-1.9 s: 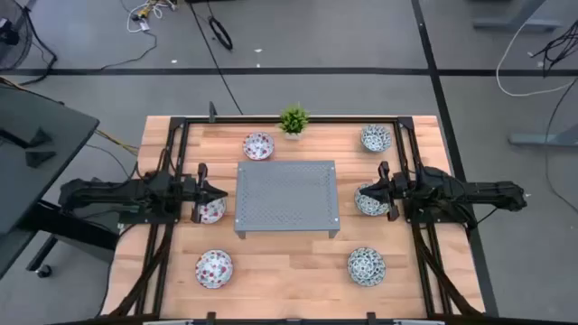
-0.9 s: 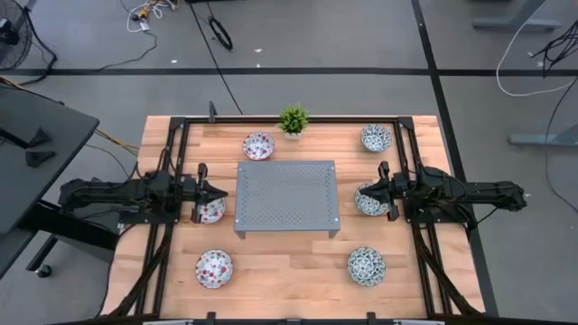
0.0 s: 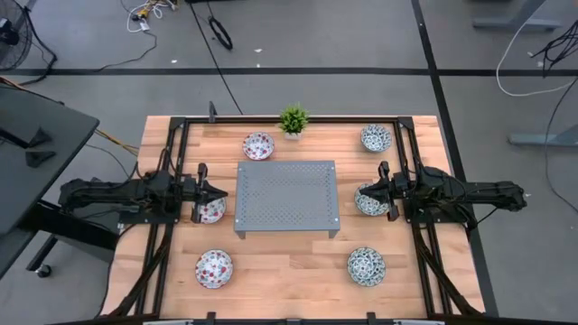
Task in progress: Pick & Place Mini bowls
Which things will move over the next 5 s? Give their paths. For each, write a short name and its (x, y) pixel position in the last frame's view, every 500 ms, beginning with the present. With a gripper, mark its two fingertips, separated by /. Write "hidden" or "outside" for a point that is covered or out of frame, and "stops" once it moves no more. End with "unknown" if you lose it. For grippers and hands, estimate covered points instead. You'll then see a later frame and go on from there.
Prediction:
robot's right gripper: (360, 192)/(360, 191) (360, 192)/(360, 191) (360, 192)/(360, 191) (360, 192)/(360, 191) (360, 192)/(360, 191) (360, 192)/(360, 191) (362, 189)/(362, 188) (394, 171)/(393, 170) (452, 136)/(451, 135) (502, 107)/(501, 106) (513, 80)/(512, 80)

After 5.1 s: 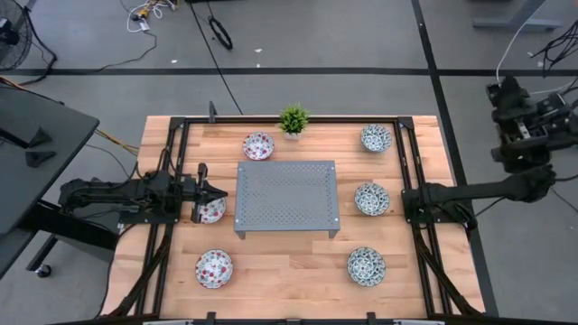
robot's right gripper: (507, 76)/(506, 75) (476, 60)/(476, 59) (440, 55)/(440, 54) (420, 45)/(421, 45) (417, 44)/(418, 43) (425, 42)/(426, 41) (439, 38)/(440, 37) (435, 37)/(436, 36) (408, 33)/(409, 32) (370, 44)/(371, 43) (365, 41)/(366, 40)

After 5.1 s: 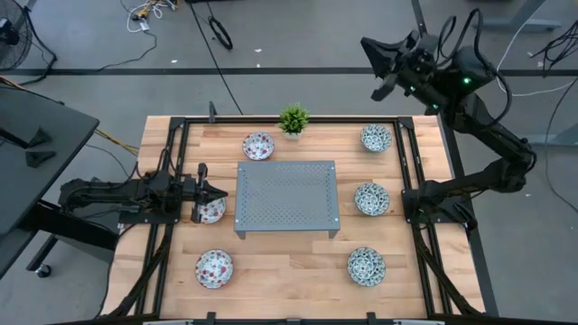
robot's right gripper: (366, 37)/(366, 37) (362, 40)/(363, 39) (372, 59)/(372, 59) (377, 75)/(377, 75) (381, 97)/(382, 96) (380, 115)/(380, 114) (373, 135)/(373, 135) (377, 149)/(377, 149) (376, 155)/(377, 150) (374, 153)/(375, 144) (372, 153)/(373, 144)

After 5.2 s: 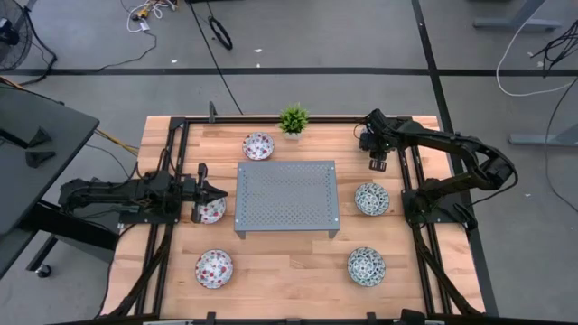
blue patterned mini bowl: (376, 138) (376, 138) (376, 138) (376, 133) (374, 125) (364, 129) (348, 143) (334, 166) (319, 184) (315, 188) (316, 192)
robot's right gripper: (372, 151)/(373, 145) (373, 149)/(373, 148) (373, 148)/(373, 148) (374, 145)/(374, 145) (375, 135)/(375, 135) (367, 132)/(367, 132) (357, 150)/(357, 150) (349, 179)/(349, 179) (335, 196)/(335, 196) stops

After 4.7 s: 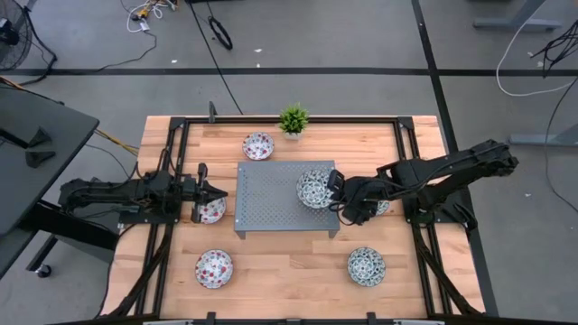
robot's right gripper: (333, 197)/(333, 197) (333, 202)/(333, 202) (332, 202)/(330, 200) (331, 203)/(326, 199) (336, 203)/(330, 196) (363, 196)/(359, 188) (380, 209)/(375, 201) (378, 217)/(374, 210) (372, 220)/(370, 211) stops

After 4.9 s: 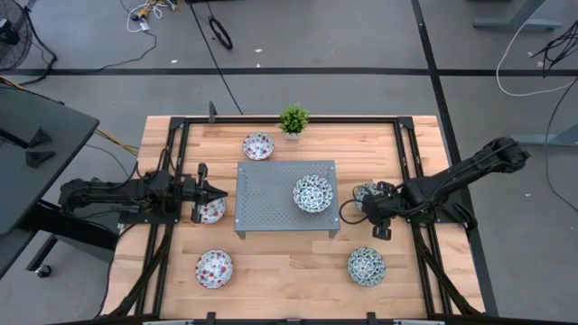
blue patterned mini bowl: (372, 199) (371, 198) (372, 197) (372, 197) (372, 197) (372, 198) (373, 195) (372, 191) (371, 189) stops
robot's right gripper: (370, 219)/(371, 211) (370, 215)/(371, 207) (370, 213)/(370, 211) (370, 212)/(370, 212) (370, 213)/(370, 213) (369, 208)/(369, 208) (374, 202)/(374, 202) (373, 197)/(373, 197) stops

